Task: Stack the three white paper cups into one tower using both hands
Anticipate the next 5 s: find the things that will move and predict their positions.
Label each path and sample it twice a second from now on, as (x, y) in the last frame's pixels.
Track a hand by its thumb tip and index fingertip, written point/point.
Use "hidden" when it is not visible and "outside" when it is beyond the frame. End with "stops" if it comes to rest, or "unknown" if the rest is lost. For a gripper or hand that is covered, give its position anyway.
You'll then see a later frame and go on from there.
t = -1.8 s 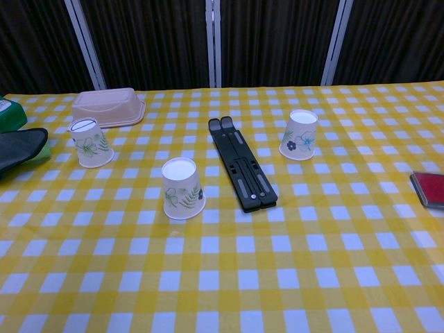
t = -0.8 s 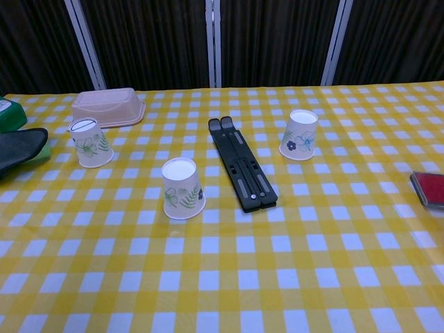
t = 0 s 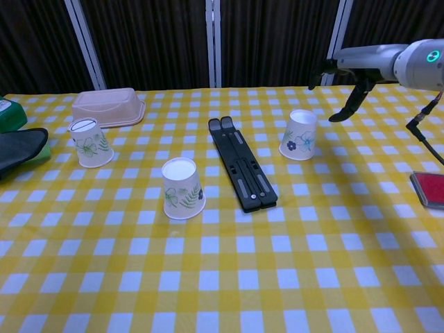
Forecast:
white paper cup with blue flowers: (300, 135) (300, 135) (300, 135) (289, 123) (235, 115) (180, 117) (167, 143) (177, 149) (180, 159) (180, 178) (180, 181)
right robot hand: (330, 119)/(310, 88) (317, 127)/(300, 104) (310, 130)/(295, 110) (299, 116)/(285, 98) (248, 107)/(230, 82) (195, 108)/(173, 76) (179, 136)/(156, 108) (187, 142)/(166, 115) (193, 149)/(170, 120) (217, 151)/(188, 108) (321, 135)/(291, 76)

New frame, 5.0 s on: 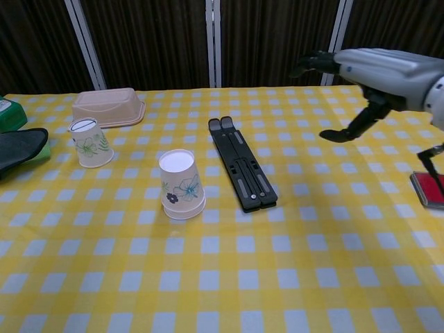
white paper cup with black line: (91, 143) (91, 143) (91, 143) (91, 143) (91, 143) (92, 140) (110, 112) (146, 97) (161, 129) (174, 160) (181, 178)
left robot hand: outside outside (25, 113)/(52, 78) (53, 127)/(77, 97) (73, 139)/(92, 113) (75, 135)/(91, 113) (90, 105)/(108, 81) (119, 89)/(143, 60) (135, 120)/(163, 93) (139, 144)/(180, 99) (79, 142)/(125, 72)

